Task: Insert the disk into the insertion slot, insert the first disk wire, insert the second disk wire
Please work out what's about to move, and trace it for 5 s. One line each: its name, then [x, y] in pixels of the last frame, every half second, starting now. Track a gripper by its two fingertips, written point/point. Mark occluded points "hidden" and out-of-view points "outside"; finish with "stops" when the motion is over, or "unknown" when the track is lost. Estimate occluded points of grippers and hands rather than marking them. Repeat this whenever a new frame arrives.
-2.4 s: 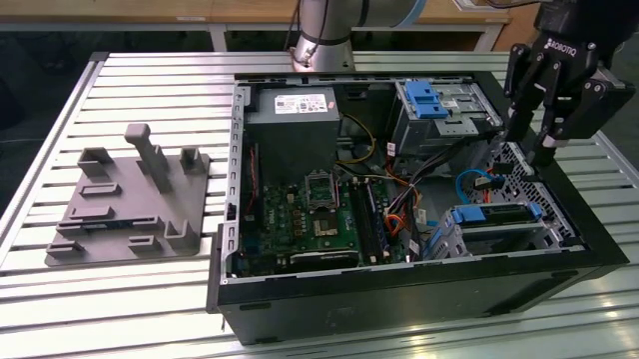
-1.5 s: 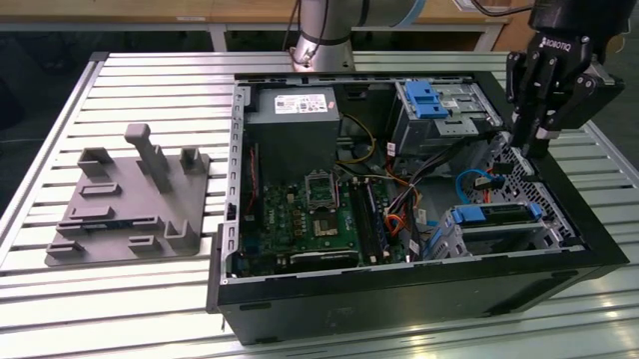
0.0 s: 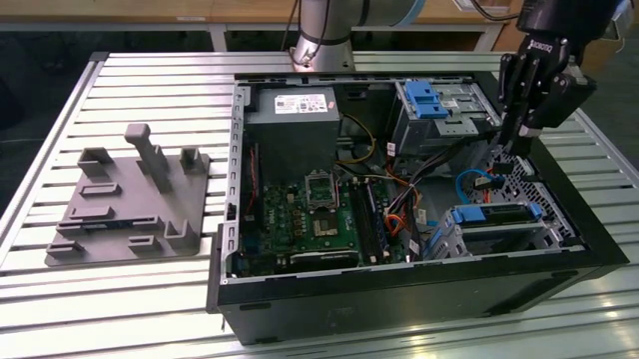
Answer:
gripper: [503, 147]/[512, 156] [500, 147]/[510, 156] [500, 150]/[511, 159] [500, 151]/[511, 160] [500, 153]/[511, 162] [499, 156]/[510, 165] [497, 159]/[508, 168] [497, 161]/[507, 170] [496, 163]/[506, 172] [497, 166]/[503, 171] [499, 168]/[502, 171]

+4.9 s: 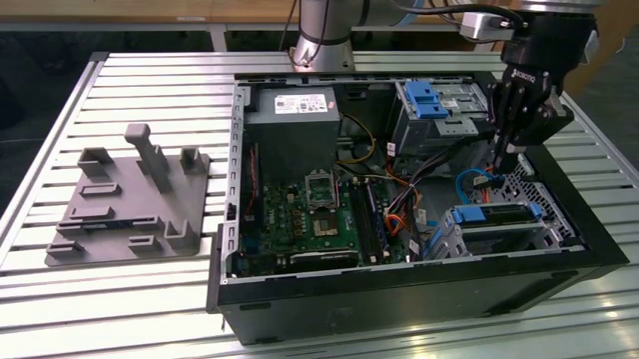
black disk power cable connector: [502, 169] [502, 169] [502, 169] [503, 170] [504, 171] [506, 169] [507, 170] [508, 172] [509, 176] stops

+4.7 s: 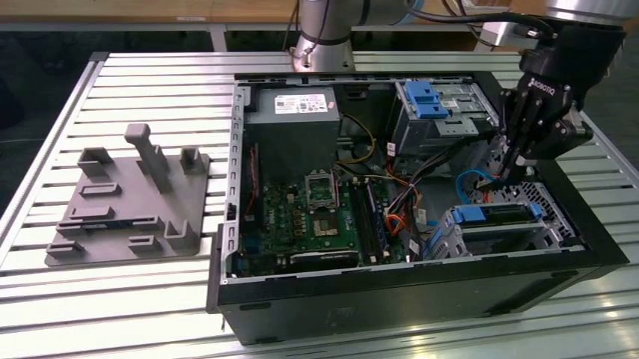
black disk power cable connector: [511, 179] [508, 176] [506, 173] [506, 173] [507, 174] [509, 175] [511, 177] [513, 180] [515, 185] [517, 189] [519, 192]
gripper: [506, 179]/[509, 182] [502, 176]/[505, 179] [499, 173]/[502, 176] [501, 174]/[504, 177] [503, 174]/[505, 177] [504, 174]/[506, 177] [506, 175]/[508, 179] [508, 180]/[510, 183] [511, 185]/[514, 189] [513, 188]/[515, 192] [514, 190]/[516, 194]

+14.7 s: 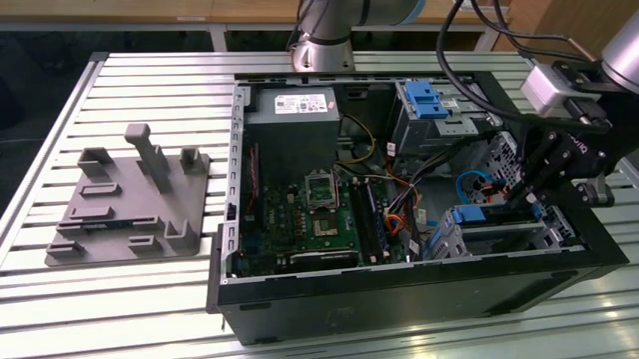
gripper: [514, 206]/[516, 210] [513, 207]/[515, 211] [513, 207]/[516, 212] [511, 199]/[521, 216] [512, 193]/[524, 215] [515, 186]/[527, 208] [519, 179]/[532, 201] [520, 179]/[533, 201] [520, 179]/[533, 201] stops

